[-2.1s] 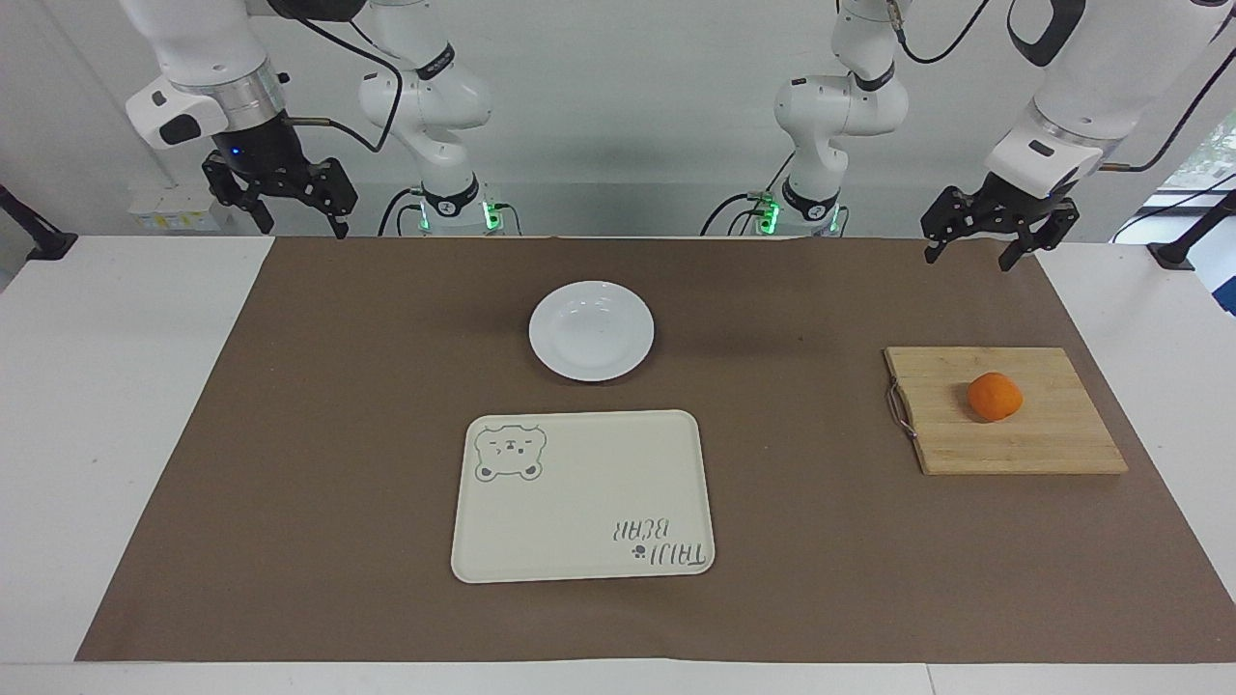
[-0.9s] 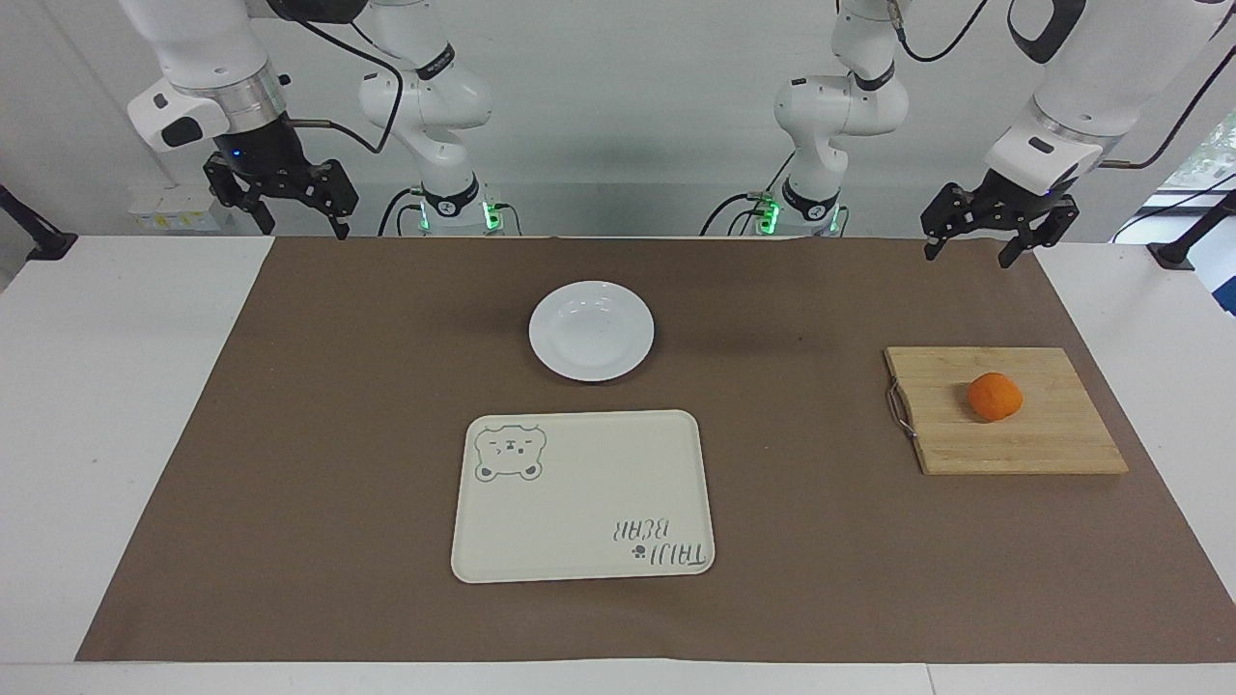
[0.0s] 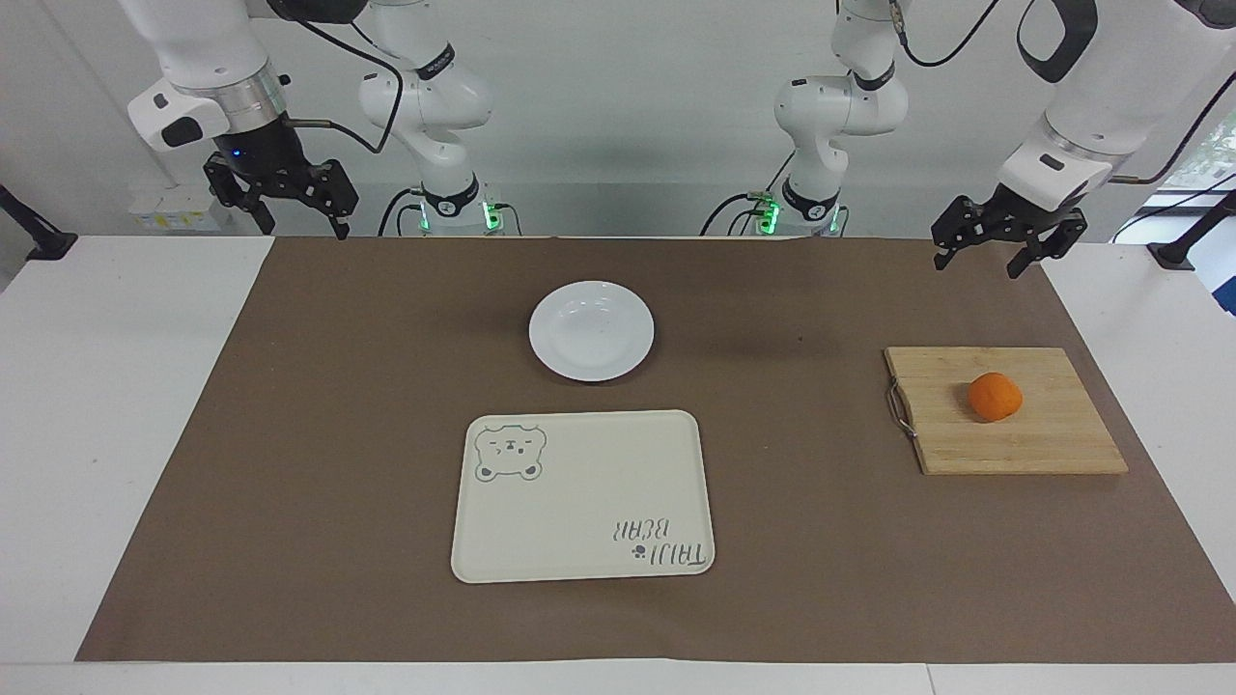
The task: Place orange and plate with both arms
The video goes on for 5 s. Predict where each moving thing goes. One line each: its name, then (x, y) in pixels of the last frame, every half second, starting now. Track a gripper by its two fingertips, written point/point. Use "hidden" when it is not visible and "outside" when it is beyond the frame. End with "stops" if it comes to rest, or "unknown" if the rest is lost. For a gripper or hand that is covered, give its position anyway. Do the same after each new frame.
orange: (995, 396) (995, 396) (995, 396) (995, 396) (995, 396) (997, 398) (1003, 397) (1009, 390) (976, 380) (876, 371) (747, 343)
robot's left gripper: (945, 266)/(1013, 272) (986, 293)/(1053, 302) (1020, 315)/(1086, 325) (1012, 353)/(1074, 362) (996, 381)/(1054, 389) (985, 397)/(1040, 404) (973, 401)/(1015, 407) (990, 390)/(1035, 396) (949, 378)/(997, 387) (848, 380)/(893, 384) (722, 351)/(765, 350)
robot's right gripper: (272, 229)/(341, 234) (272, 229)/(341, 234) (272, 229)/(341, 234) (272, 229)/(341, 235) (272, 229)/(341, 235) (272, 229)/(341, 235) (272, 229)/(341, 235) (272, 229)/(341, 235) (278, 232)/(347, 236) (315, 246)/(377, 241) (347, 247)/(404, 235)

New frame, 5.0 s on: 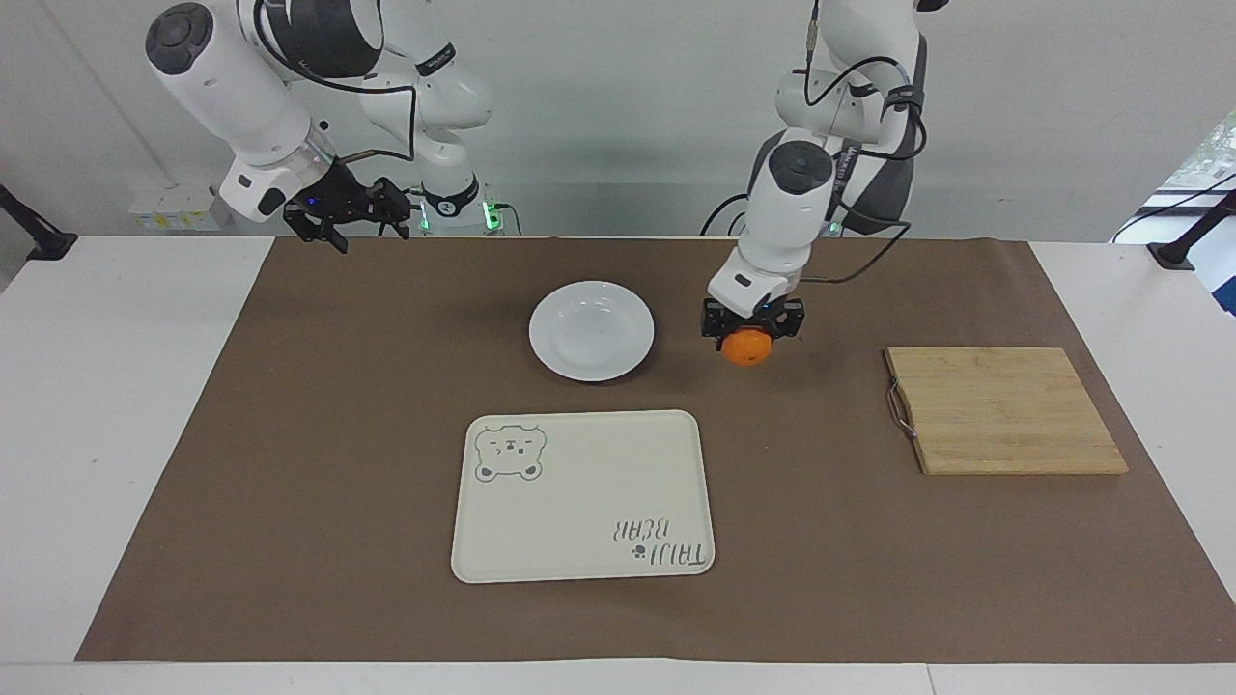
orange: (747, 344) (655, 317) (609, 309) (595, 315) (595, 314) (595, 313) (595, 313) (597, 313) (600, 313) (606, 313) (612, 323)
robot's left gripper: (723, 351)/(766, 351) (631, 325)/(670, 324) (577, 316)/(614, 314) (564, 317)/(612, 315) (626, 334)/(677, 328) (748, 377)/(802, 371) (873, 345)/(934, 347) (939, 308)/(1003, 313) (959, 251)/(1025, 256) (967, 243)/(1034, 248) (963, 243)/(1030, 248)
robot's right gripper: (347, 247)/(404, 235) (386, 261)/(435, 245) (403, 277)/(449, 261) (420, 285)/(463, 271) (455, 306)/(495, 293) (497, 318)/(535, 308) (515, 322)/(551, 313) (528, 327)/(562, 316) (543, 328)/(558, 323) (553, 320)/(556, 319) (546, 322)/(547, 321)

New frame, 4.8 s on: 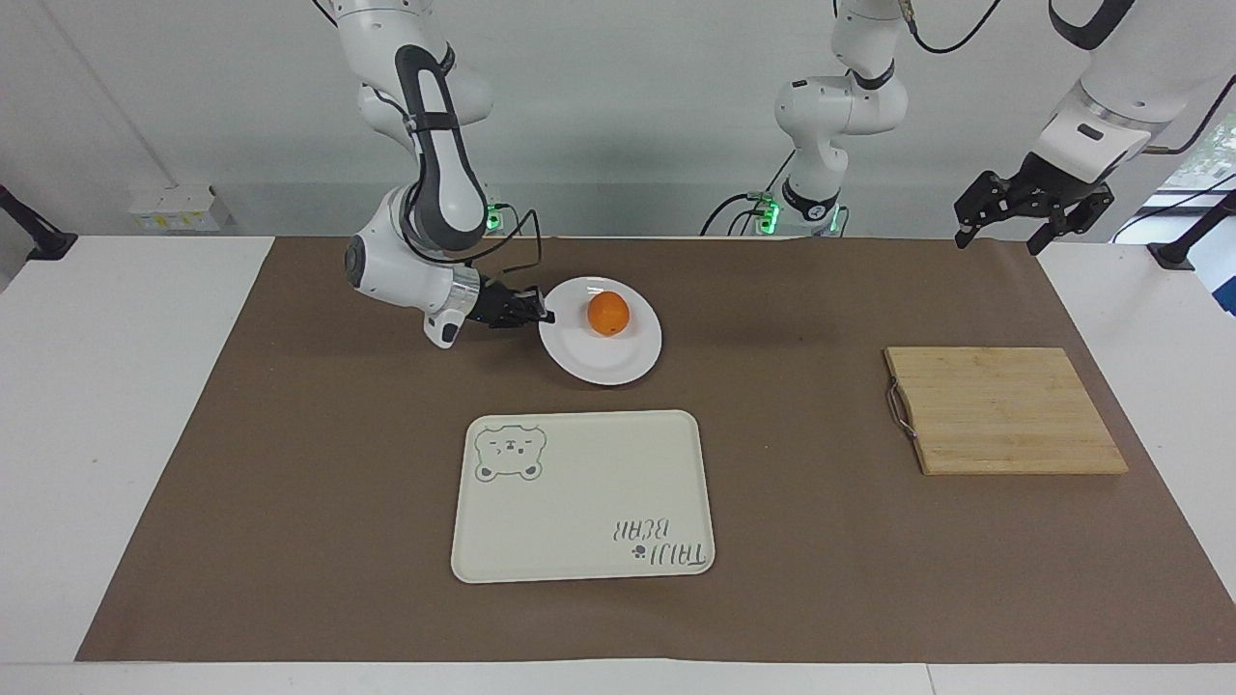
orange: (608, 313) (621, 348) (638, 340) (628, 358) (637, 377) (630, 404) (624, 450) (622, 472) (617, 479) (604, 475) (579, 469)
white plate: (601, 330) (601, 334) (608, 345) (599, 379) (606, 397) (603, 427) (597, 474) (595, 498) (590, 503) stops
robot's right gripper: (549, 321)/(551, 320) (549, 323)/(551, 322) (555, 332)/(557, 330) (542, 367)/(544, 365) (546, 381)/(548, 380) (546, 407)/(548, 406) (539, 460)/(541, 459) (539, 471)/(541, 470) (533, 475)/(535, 474) (504, 484)/(527, 475) (438, 485)/(490, 467)

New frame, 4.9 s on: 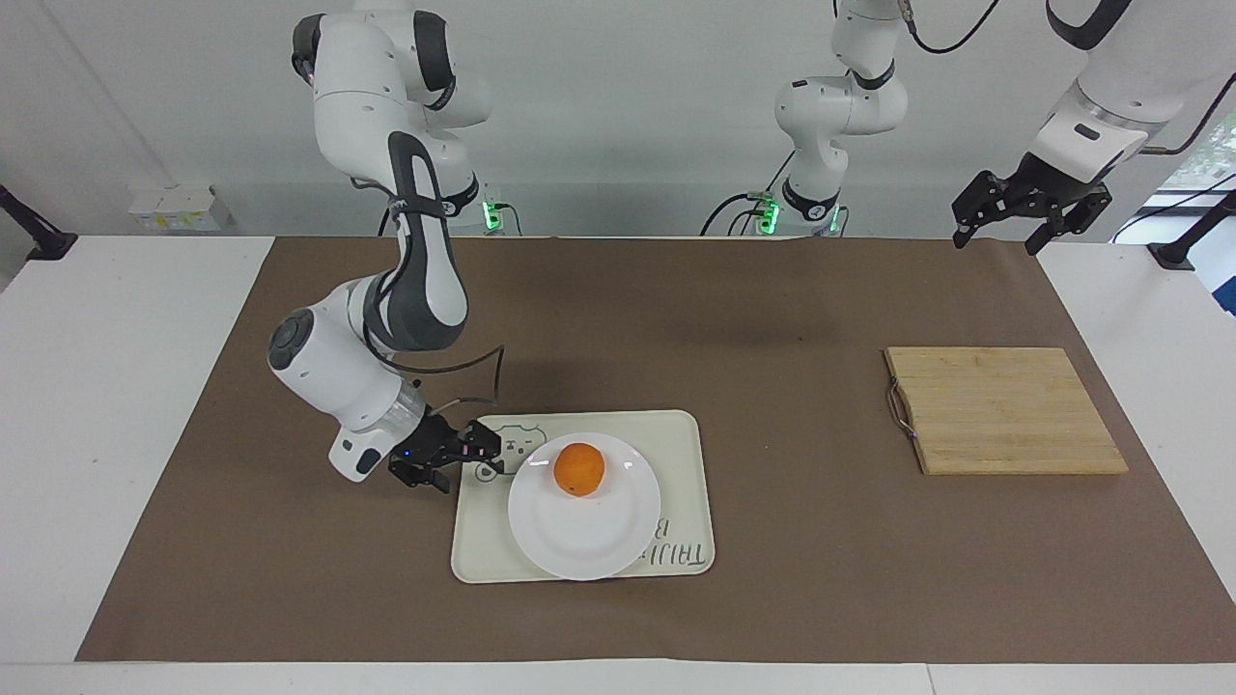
robot's right gripper: (449, 487)/(499, 469) (372, 455)/(437, 443) (307, 400)/(375, 397) (269, 322)/(339, 321) (252, 251)/(323, 254) (259, 231)/(327, 235) stops

